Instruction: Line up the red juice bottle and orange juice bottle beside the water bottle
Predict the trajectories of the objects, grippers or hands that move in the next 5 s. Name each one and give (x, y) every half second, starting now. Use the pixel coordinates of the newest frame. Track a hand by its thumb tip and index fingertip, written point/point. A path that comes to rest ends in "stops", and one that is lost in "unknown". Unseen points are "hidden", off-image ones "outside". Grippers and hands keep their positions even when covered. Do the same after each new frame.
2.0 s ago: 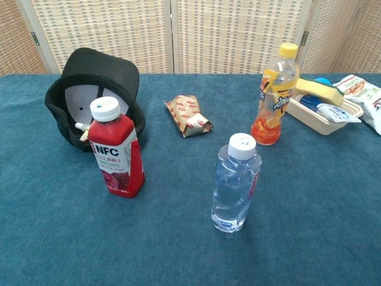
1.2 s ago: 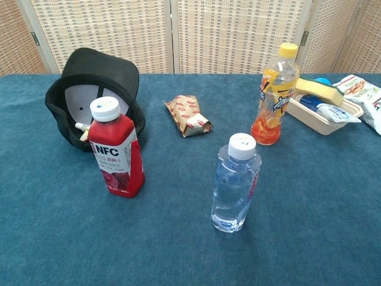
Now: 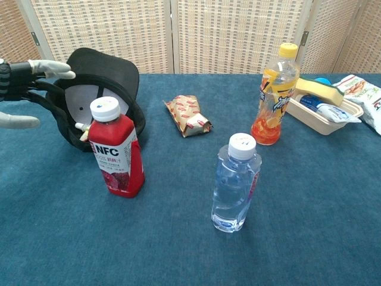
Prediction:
red juice bottle: (117, 150) (117, 150) (117, 150) (116, 150) (116, 151) (112, 154) (105, 161) (120, 172) (132, 175) (132, 182) (127, 185)
left robot hand: (39, 123)/(70, 68) (72, 133)/(101, 82) (90, 145)/(118, 98) (104, 152)/(129, 110) (113, 158)/(133, 122) (113, 159)/(130, 129) (106, 166)/(128, 135) (121, 182)/(146, 145) (135, 188)/(160, 149) (134, 196)/(167, 132) (121, 198)/(154, 128)

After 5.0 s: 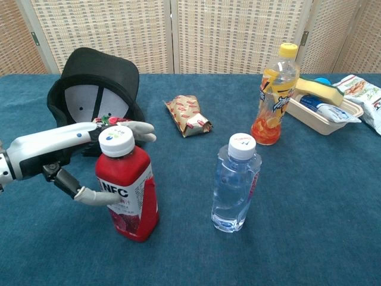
red juice bottle: (127, 185) (118, 184) stops
orange juice bottle: (276, 95) (276, 95) (276, 95) (276, 95) (276, 95) (276, 95) (276, 95) (274, 95) (271, 96) (295, 114) (316, 151)
left robot hand: (121, 198)/(154, 128) (95, 191)/(129, 123) (32, 155)/(61, 90) outside outside outside outside outside outside outside outside
right robot hand: outside outside outside outside outside (339, 102)/(337, 46) (297, 102)/(296, 57) (269, 99)/(268, 67) (264, 96)/(264, 73) (296, 118)/(273, 95) (319, 161)/(287, 132)

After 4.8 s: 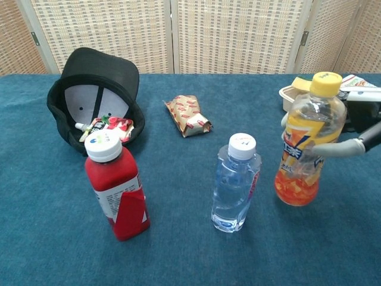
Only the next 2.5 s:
orange juice bottle: (310, 141) (326, 167) (333, 170) (337, 172) stops
right robot hand: (312, 150)/(282, 122) (330, 178)/(295, 147) (345, 183)/(298, 130) (365, 156)/(326, 94) (380, 110)/(366, 57) outside

